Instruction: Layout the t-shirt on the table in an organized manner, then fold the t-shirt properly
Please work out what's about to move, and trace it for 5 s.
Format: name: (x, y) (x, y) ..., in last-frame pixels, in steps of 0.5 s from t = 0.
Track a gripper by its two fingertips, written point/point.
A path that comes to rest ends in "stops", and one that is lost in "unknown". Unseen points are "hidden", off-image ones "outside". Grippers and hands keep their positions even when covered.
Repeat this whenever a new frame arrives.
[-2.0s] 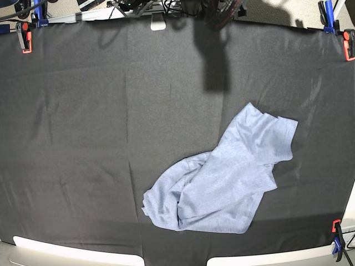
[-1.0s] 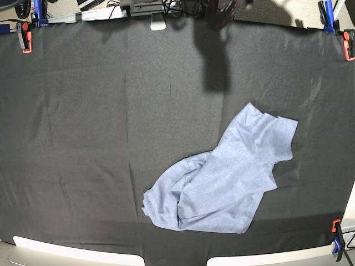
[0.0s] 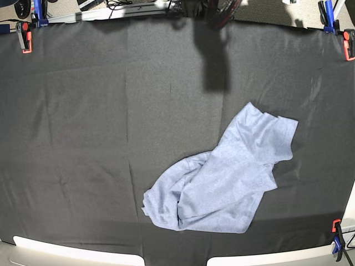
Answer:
robot's left gripper: outside outside (273, 1)/(269, 1) (273, 6)/(269, 6) (277, 30)/(272, 30) (277, 36)/(273, 36) (275, 39)/(271, 38) (281, 36)/(273, 34) (291, 36)/(282, 34) (299, 13)/(291, 10) (309, 73)/(299, 70)
robot's right gripper: outside outside outside outside (114, 21)/(101, 26) (113, 54)/(101, 58) (116, 86)/(102, 90) (124, 88)/(110, 92) stops

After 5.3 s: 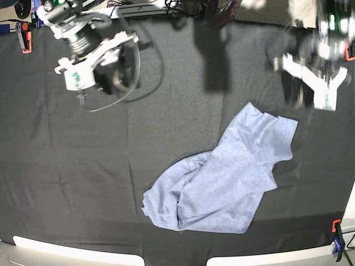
light blue t-shirt: (222, 178) (222, 178) (221, 179) (212, 178) (197, 162) (187, 156) (177, 151) (177, 151) (177, 150) (189, 143) (207, 130)
robot's left gripper: (309, 111)/(299, 110) (303, 136)/(294, 136) (273, 124)/(273, 124) (220, 102)/(220, 102) (96, 79)/(96, 78) (78, 74)/(72, 59) (206, 156)/(194, 149) (283, 145)/(273, 145) (279, 153)/(270, 154) (273, 128)/(273, 128) (326, 89)/(326, 89)
robot's right gripper: (129, 82)/(116, 88) (129, 81)/(116, 86) (134, 86)/(121, 91) (151, 97)/(137, 102) (44, 108)/(31, 109) (28, 103)/(16, 103) (35, 104)/(23, 104) (62, 101)/(50, 102) (73, 98)/(61, 100) (78, 104)/(65, 106) (132, 99)/(119, 105)

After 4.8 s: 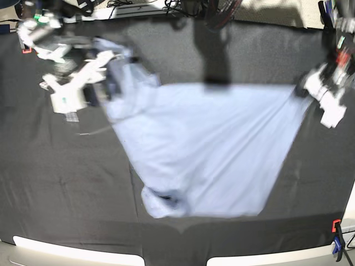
light blue t-shirt: (201, 136) (217, 122) (233, 108) (233, 108) (231, 114) (224, 137) (223, 138) (223, 138) (222, 138) (222, 138) (220, 138)
robot's left gripper: (298, 101)/(298, 101) (337, 75)/(336, 75) (337, 77)/(337, 77) (337, 77)/(337, 77) (337, 77)/(337, 77) (337, 78)/(337, 78) (337, 78)/(337, 78) (337, 79)/(337, 79) (334, 77)/(333, 77) stops
robot's right gripper: (113, 98)/(100, 102) (148, 114)/(132, 120) (171, 158)/(157, 159) (185, 168)/(173, 168) (171, 175)/(170, 175) (121, 255)/(121, 255) (131, 249)/(115, 250) (122, 193)/(108, 193) (141, 157)/(128, 154) (150, 159)/(148, 159) (112, 215)/(110, 215)

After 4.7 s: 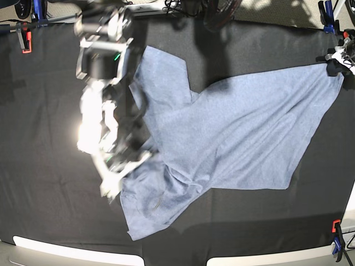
light blue t-shirt: (222, 138) (218, 137) (218, 142) (219, 146) (219, 149) (219, 149) (218, 150) (216, 173) (216, 203) (229, 229) (217, 205)
robot's left gripper: (334, 77)/(333, 77) (334, 77)/(333, 77) (334, 77)/(333, 77) (333, 77)/(333, 77) (334, 77)/(333, 77) (334, 77)/(333, 77) (334, 80)/(334, 80) (352, 125)/(352, 125) outside outside (343, 198)/(343, 198)
robot's right gripper: (139, 166)/(138, 166) (115, 227)/(113, 227) (113, 241)/(97, 244) (114, 210)/(98, 211) (123, 144)/(108, 146) (143, 133)/(128, 135) (135, 138)/(135, 138) (90, 181)/(90, 181) (72, 243)/(72, 243) outside (75, 232)/(74, 232)

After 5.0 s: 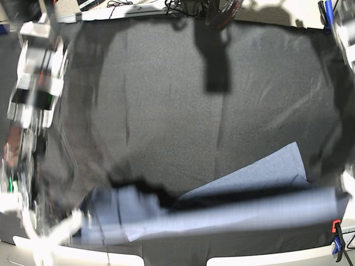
light blue t-shirt: (217, 205) (216, 166) (215, 142) (215, 142) (215, 142) (215, 142) (207, 132) (198, 119) stops
robot's left gripper: (343, 198)/(343, 198) (344, 109)/(344, 109) (338, 68)/(338, 68) (338, 69)/(338, 69) (337, 69)/(337, 69) (337, 69)/(337, 69) (334, 66)/(334, 66) (324, 61)/(323, 61) (331, 58)/(322, 57) (352, 94)/(344, 91) (343, 162)/(333, 162)
robot's right gripper: (75, 232)/(74, 232) (55, 131)/(55, 131) (70, 96)/(70, 96) (131, 89)/(114, 90) (161, 100)/(144, 99) (153, 108)/(153, 108) (127, 77)/(127, 77) (93, 52)/(92, 52) (67, 55)/(67, 55) (69, 99)/(52, 99) (102, 98)/(84, 101)

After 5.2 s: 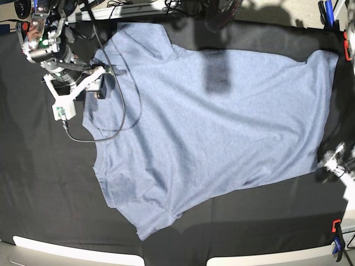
light blue t-shirt: (197, 119) (197, 119) (196, 119) (181, 116) (176, 113) (176, 113) (176, 113) (176, 113) (176, 113) (195, 126) (206, 134)
robot's left gripper: (331, 180)/(320, 180) (320, 169)/(309, 171) (302, 174)/(302, 174) (251, 125)/(251, 125) (240, 108)/(233, 101) (273, 110)/(264, 105) (278, 108)/(267, 105) (267, 104)/(257, 101) (262, 107)/(261, 106) (323, 188)/(322, 187) (331, 232)/(331, 232)

